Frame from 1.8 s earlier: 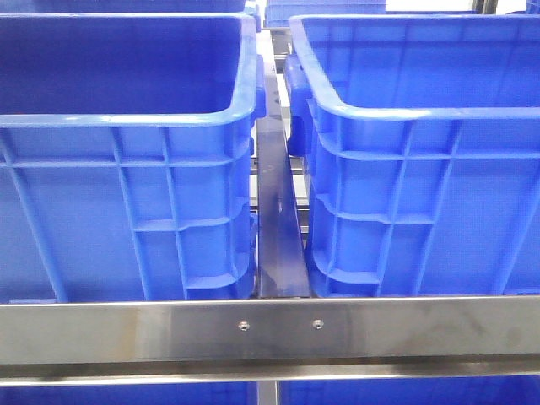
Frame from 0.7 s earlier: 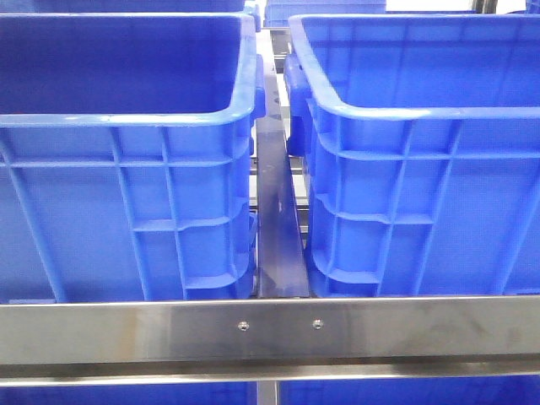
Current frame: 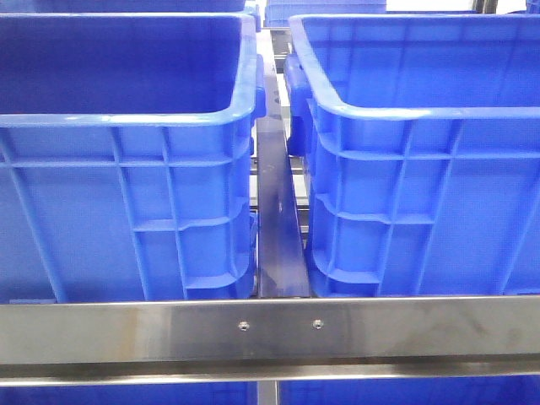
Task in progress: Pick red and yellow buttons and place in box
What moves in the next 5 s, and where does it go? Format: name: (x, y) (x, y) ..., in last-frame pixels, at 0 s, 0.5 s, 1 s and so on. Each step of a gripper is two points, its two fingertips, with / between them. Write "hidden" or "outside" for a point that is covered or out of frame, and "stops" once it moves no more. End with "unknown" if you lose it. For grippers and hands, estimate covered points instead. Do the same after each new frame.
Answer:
red push button: hidden hidden hidden hidden hidden hidden hidden hidden (217, 19) (255, 13) (284, 9)
left gripper: outside outside outside (10, 110)/(0, 110) (32, 156)/(0, 156) (19, 158)/(0, 158) (43, 137)/(31, 139) (120, 85)/(108, 90) (197, 32)/(185, 40) (249, 17)/(239, 27) (277, 14)/(269, 24)

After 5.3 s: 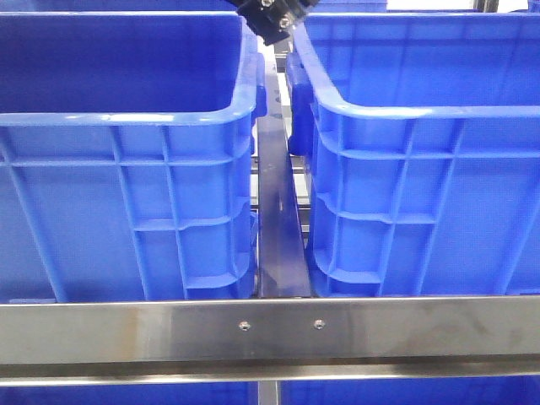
red push button: (284, 9) (284, 9) (284, 9) (284, 9) (284, 9) (284, 9) (284, 9) (284, 9) (284, 9) (285, 7) (304, 4)
left gripper: (278, 14)/(269, 24) (278, 14)/(269, 24) (278, 14)/(269, 24) (278, 14)/(269, 24) (278, 14)/(269, 24) (278, 14)/(269, 24) (278, 14)/(269, 24) (278, 14)/(269, 24) (278, 14)/(269, 24) (276, 16)/(269, 18) (272, 20)/(268, 6)
right gripper: outside outside outside outside outside outside outside (337, 7)/(337, 0) (320, 4)/(320, 0) (313, 0)/(313, 0) (332, 0)/(332, 0)

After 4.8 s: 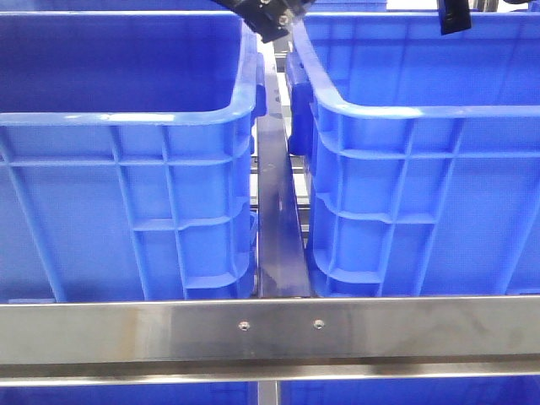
red push button: (284, 6) (334, 2) (444, 13) (484, 40) (439, 94) (433, 110) (431, 116) stops
left gripper: (273, 19)/(269, 10) (270, 21)/(266, 0) (270, 23)/(266, 0) (270, 23)/(266, 0) (272, 20)/(267, 0) (273, 19)/(269, 0) (273, 19)/(269, 0) (273, 19)/(269, 0) (273, 19)/(269, 0) (273, 19)/(269, 0) (236, 13)/(215, 0)
right gripper: (312, 0)/(312, 0) (361, 0)/(361, 0) outside (479, 25)/(498, 25) (424, 69)/(451, 73) (413, 91)/(445, 94) (401, 101)/(451, 107) (405, 91)/(466, 97) (446, 36)/(506, 43) outside outside

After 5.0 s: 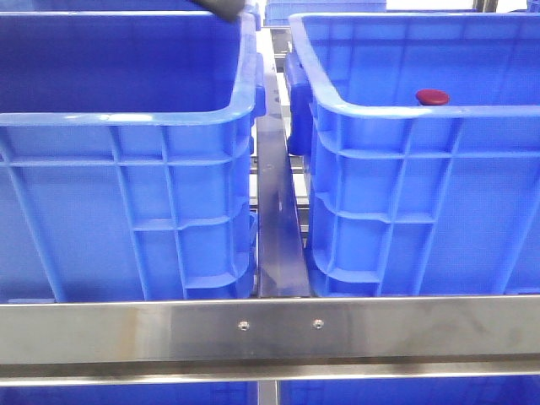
yellow push button: hidden hidden hidden hidden hidden hidden (132, 41) (167, 1) (234, 0) (277, 1) (278, 1)
left gripper: (236, 13)/(215, 0) (159, 50)/(104, 46) (113, 91)/(38, 93) (123, 132)/(49, 134) (130, 141)/(64, 144) (134, 102)/(85, 107) (138, 63)/(107, 70) (167, 0)/(150, 6) outside outside outside

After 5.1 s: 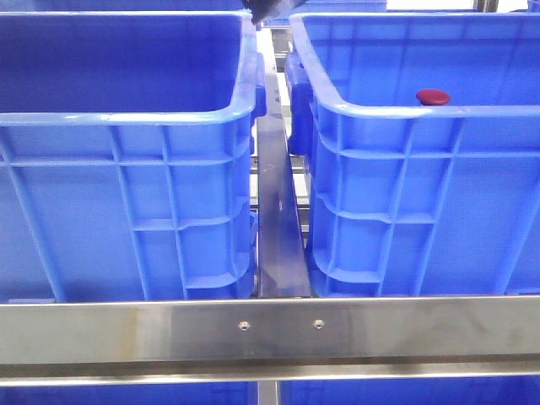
yellow push button: (278, 1) (278, 1) (278, 1) (278, 0) (275, 0) (371, 5) (498, 18) (531, 83) (521, 107) (516, 116) (512, 118)
right gripper: outside outside (352, 13)/(352, 0) (343, 2)/(343, 0) (340, 0)/(340, 0) outside outside (525, 72)/(538, 76) (510, 87)/(537, 91) (497, 98)/(538, 103) (484, 90)/(538, 94)

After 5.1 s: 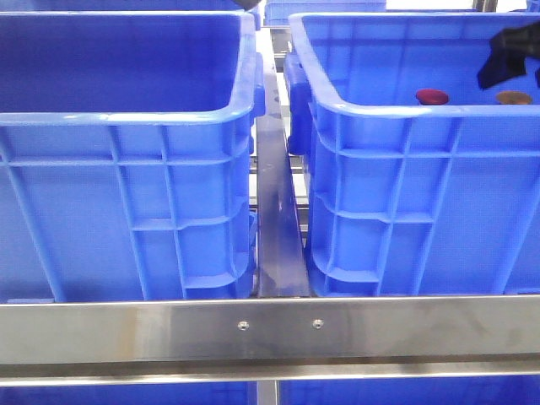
left gripper: (252, 4)/(249, 0) (252, 4)/(249, 0) (251, 1)/(248, 0) (197, 8)/(169, 0) outside outside outside outside outside outside outside

